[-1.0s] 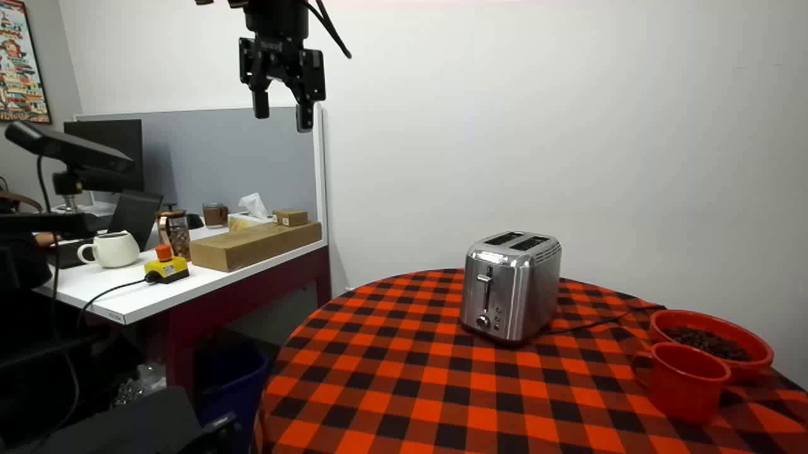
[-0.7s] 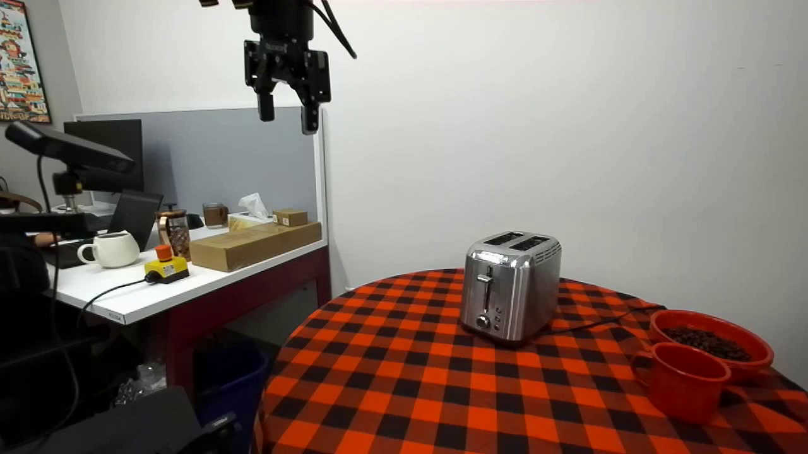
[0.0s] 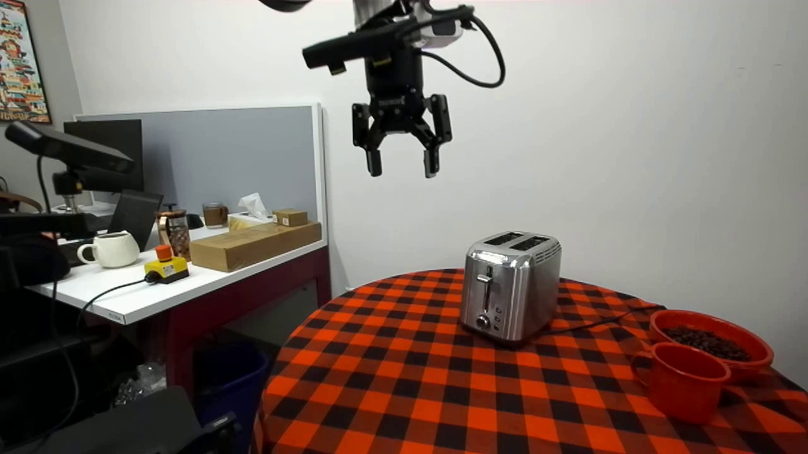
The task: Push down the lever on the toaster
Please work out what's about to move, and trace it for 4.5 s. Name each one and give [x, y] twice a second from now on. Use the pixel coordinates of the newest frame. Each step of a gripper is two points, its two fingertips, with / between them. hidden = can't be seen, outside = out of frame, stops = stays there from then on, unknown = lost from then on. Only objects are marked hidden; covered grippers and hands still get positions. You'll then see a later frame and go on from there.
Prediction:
toaster lever: [484, 279] [484, 279] [484, 279] [484, 279] [483, 291] [482, 309] stops
gripper: [429, 177]/[379, 176] [486, 210]/[438, 211] [500, 240]/[475, 239] [493, 269]/[492, 269] [492, 285]/[492, 285] [481, 304]/[480, 304] [482, 303]/[479, 303] [465, 287]/[442, 280] [421, 254]/[381, 243] [388, 221]/[344, 219]

